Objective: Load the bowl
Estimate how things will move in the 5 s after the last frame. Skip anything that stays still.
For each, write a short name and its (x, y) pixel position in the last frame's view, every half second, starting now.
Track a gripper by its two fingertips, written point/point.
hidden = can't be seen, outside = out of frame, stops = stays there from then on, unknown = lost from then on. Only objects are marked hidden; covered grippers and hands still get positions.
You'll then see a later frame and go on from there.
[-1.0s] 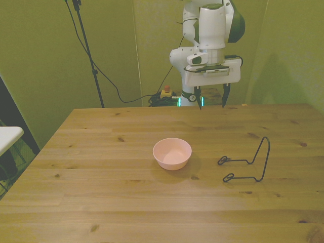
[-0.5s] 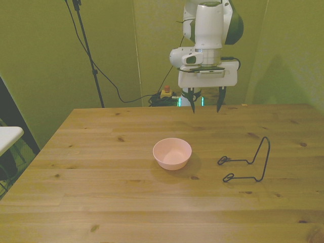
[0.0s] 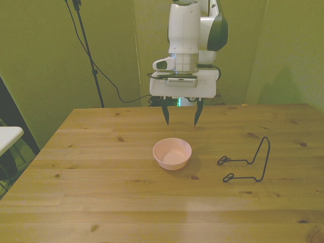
pink bowl: (172, 154) (172, 154) (172, 154) (172, 154) (177, 151) (189, 145) (201, 139) (217, 136) (238, 140) (244, 145) (248, 152)
robot gripper: (168, 126)/(194, 127) (171, 148)/(198, 150) (174, 158)/(199, 159) (179, 161)/(198, 162) (188, 157)/(200, 158) (201, 144)/(211, 147) (213, 132)/(222, 135) (228, 125)/(236, 129) (247, 127)/(255, 129) (252, 131)/(261, 132) (254, 138)/(263, 139)

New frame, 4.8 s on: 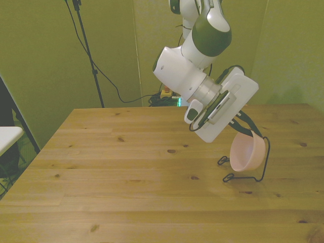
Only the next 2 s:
pink bowl: (248, 151) (248, 154) (248, 157) stops
robot gripper: (254, 137)/(263, 138) (254, 140)/(263, 141) (253, 144)/(263, 145) (257, 147)/(264, 143) (233, 133)/(245, 121)

